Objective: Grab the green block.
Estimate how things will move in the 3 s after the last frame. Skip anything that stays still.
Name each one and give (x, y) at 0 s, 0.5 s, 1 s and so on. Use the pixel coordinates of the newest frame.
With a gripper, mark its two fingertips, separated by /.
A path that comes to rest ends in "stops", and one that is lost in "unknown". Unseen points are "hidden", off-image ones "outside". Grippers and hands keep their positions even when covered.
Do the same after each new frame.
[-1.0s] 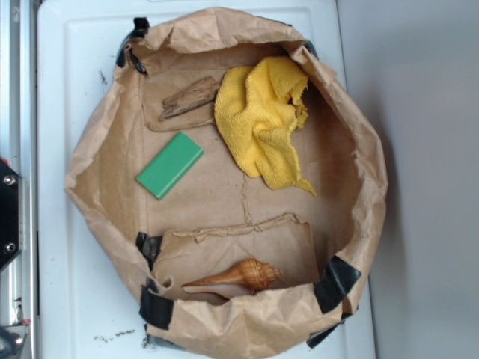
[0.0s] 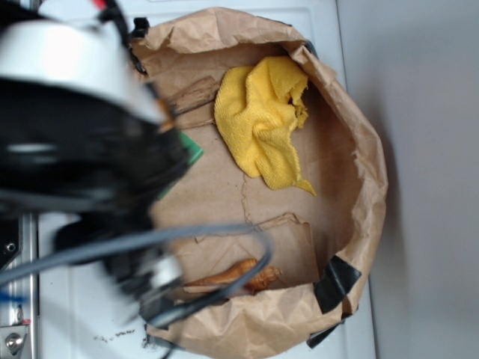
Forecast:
green block: (169, 165) hidden (169, 165) (169, 165) (169, 165) hidden (186, 178)
brown piece of wood: (190, 98) (190, 98) hidden hidden (194, 97) (202, 97) (204, 102)
robot gripper: (123, 123)/(163, 268) (170, 111)/(204, 239) (191, 105)/(219, 217) (201, 102)/(225, 200) (183, 112)/(208, 205) (175, 132)/(199, 212) (178, 150)/(201, 200)

